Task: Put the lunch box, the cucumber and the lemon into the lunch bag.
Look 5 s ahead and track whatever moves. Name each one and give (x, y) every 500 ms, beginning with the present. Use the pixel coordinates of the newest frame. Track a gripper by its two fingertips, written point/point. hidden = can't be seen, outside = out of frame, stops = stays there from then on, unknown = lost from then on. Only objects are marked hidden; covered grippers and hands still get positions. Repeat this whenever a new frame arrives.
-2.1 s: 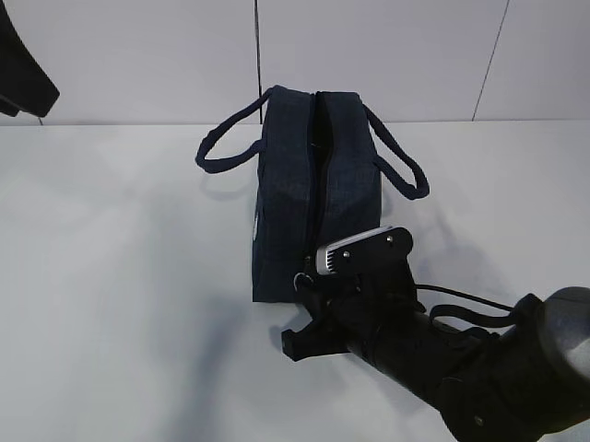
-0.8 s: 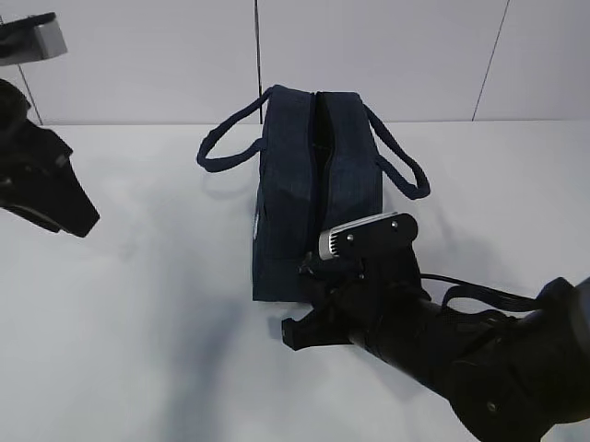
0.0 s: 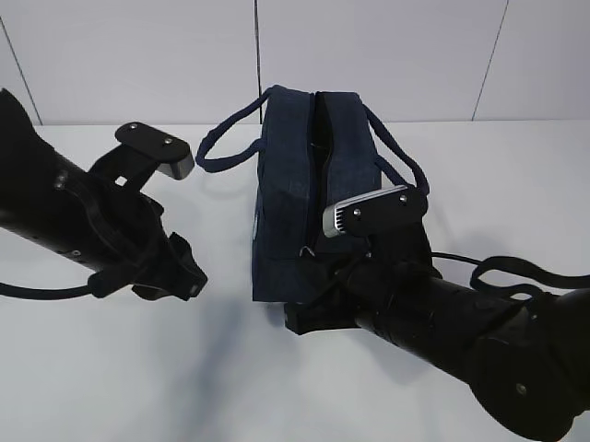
robot's left gripper: (188, 273)/(205, 285) (220, 254)/(237, 266) (247, 260)/(264, 274) (247, 269)/(274, 291) (264, 255)/(295, 280) (278, 256)/(297, 271) (288, 262)/(288, 262) (288, 263)/(288, 263) (281, 271)/(281, 271) (290, 275)/(290, 275) (291, 276)/(292, 276)
robot's right gripper: (307, 267)/(307, 267) (317, 243)/(317, 243) (318, 241)/(318, 241) (323, 239)/(323, 239) (324, 239)/(324, 239) (324, 232)/(324, 232) (325, 227)/(325, 227) (329, 200)/(329, 200) (338, 183)/(338, 183) (329, 149)/(329, 149) (339, 141)/(339, 141)

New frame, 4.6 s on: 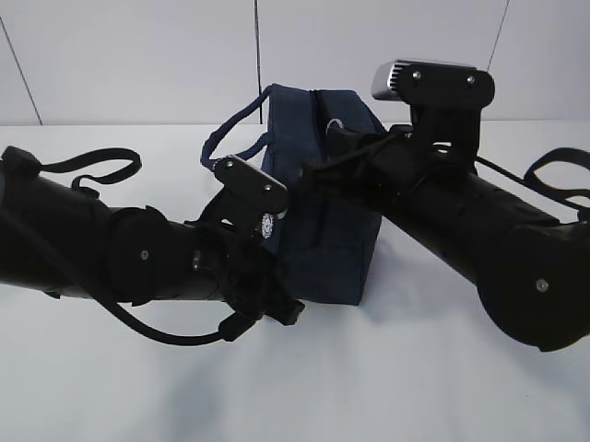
robot's left gripper: (292, 276)/(292, 276) (291, 276)/(292, 276) (292, 274)/(292, 275) (302, 281)/(302, 281) (298, 283)/(298, 283) (297, 278)/(297, 278) (286, 255)/(306, 267) (288, 199)/(322, 213) (312, 179)/(328, 185) (321, 188)/(321, 189) (323, 187)/(323, 187)
robot's right gripper: (336, 142)/(336, 142) (339, 141)/(339, 141) (346, 143)/(346, 143) (352, 124)/(352, 124) (325, 109)/(325, 109) (339, 106)/(339, 106) (341, 107)/(341, 107) (340, 110)/(340, 110) (340, 110)/(340, 110) (338, 106)/(338, 106) (342, 91)/(342, 91)

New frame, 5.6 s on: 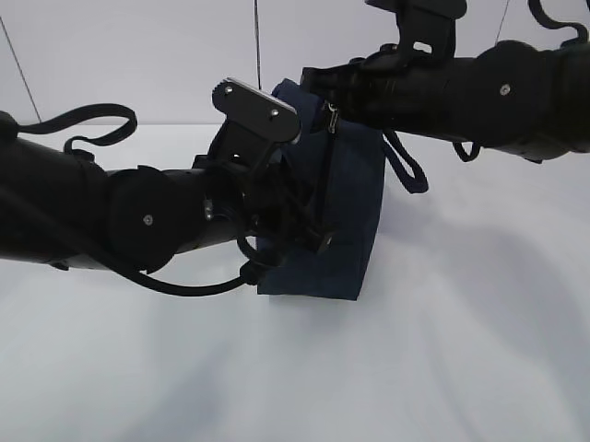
robot's left gripper: (318, 198)/(318, 198) (320, 199)/(320, 199) (319, 200)/(319, 200) (312, 202)/(312, 202) (313, 195)/(313, 195) (313, 187)/(313, 187) (287, 171)/(291, 173) (262, 156)/(307, 179) (272, 139)/(320, 162) (301, 145)/(339, 165) (323, 156)/(323, 156)
robot's right gripper: (337, 92)/(337, 92) (332, 93)/(332, 93) (335, 101)/(335, 101) (335, 99)/(335, 99) (337, 95)/(337, 95) (347, 99)/(347, 99) (351, 89)/(351, 89) stops

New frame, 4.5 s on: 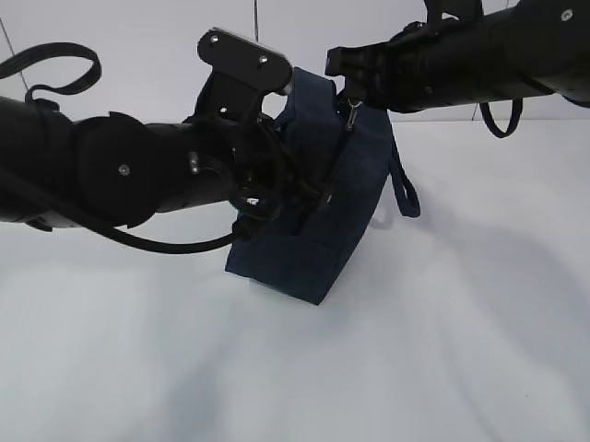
navy lunch bag: (313, 185) (313, 187) (313, 189) (312, 191) (312, 192) (314, 193) (317, 198) (321, 208) (319, 213) (316, 213) (315, 213)
robot's left gripper: (299, 146)/(339, 166) (323, 155)/(323, 155) (325, 167)/(325, 167) (326, 173)/(326, 173) (327, 176)/(327, 176) (339, 186)/(339, 186) (340, 198)/(340, 198) (335, 218)/(335, 218) (303, 204)/(336, 220) (241, 110)/(273, 100) (270, 125)/(298, 110)
robot's right gripper: (354, 91)/(354, 91) (354, 90)/(354, 90) (351, 88)/(351, 88) (331, 81)/(331, 81) (320, 78)/(320, 78) (316, 62)/(316, 62) (325, 70)/(325, 70) (331, 97)/(331, 97) (331, 89)/(331, 89) stops

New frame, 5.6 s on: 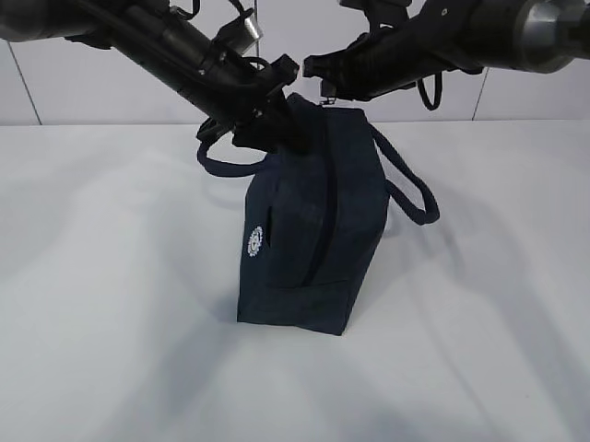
navy lunch bag: (313, 214) (310, 224) (307, 239) (300, 244) (296, 245) (292, 246) (288, 247) (286, 248) (281, 251) (274, 240) (268, 232)
robot's left gripper: (306, 155)/(311, 152) (302, 168)/(302, 168) (304, 180)/(304, 180) (301, 171)/(301, 171) (291, 173)/(292, 173) (278, 131)/(303, 131) (267, 118)/(294, 116) (287, 133)/(312, 130) (299, 146)/(309, 146) (302, 130)/(304, 130) (303, 121)/(304, 121)
robot's right gripper: (330, 92)/(330, 92) (330, 100)/(330, 100) (327, 125)/(327, 125) (337, 143)/(337, 143) (333, 144)/(333, 144) (334, 142)/(334, 142) (334, 144)/(334, 144) (334, 145)/(334, 145) (335, 147)/(335, 147) (336, 148)/(336, 148) (336, 155)/(336, 155)

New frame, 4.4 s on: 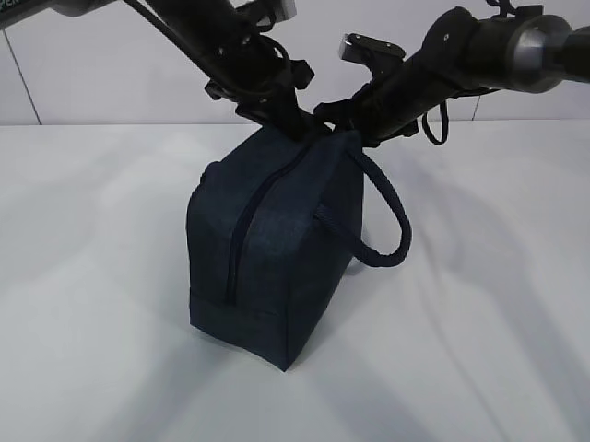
navy lunch bag: (275, 241) (268, 233) (264, 228) (257, 227) stops
robot's left gripper: (301, 136)/(303, 136) (303, 121)/(304, 121) (302, 123)/(303, 123) (291, 130)/(293, 130) (260, 130)/(284, 130) (239, 82)/(275, 82) (146, 40)/(186, 44) outside/(37, 28) outside stops
robot's right gripper: (336, 148)/(336, 148) (336, 153)/(336, 153) (337, 156)/(338, 156) (326, 118)/(350, 118) (366, 109)/(393, 104) (387, 55)/(416, 50) outside outside outside outside outside

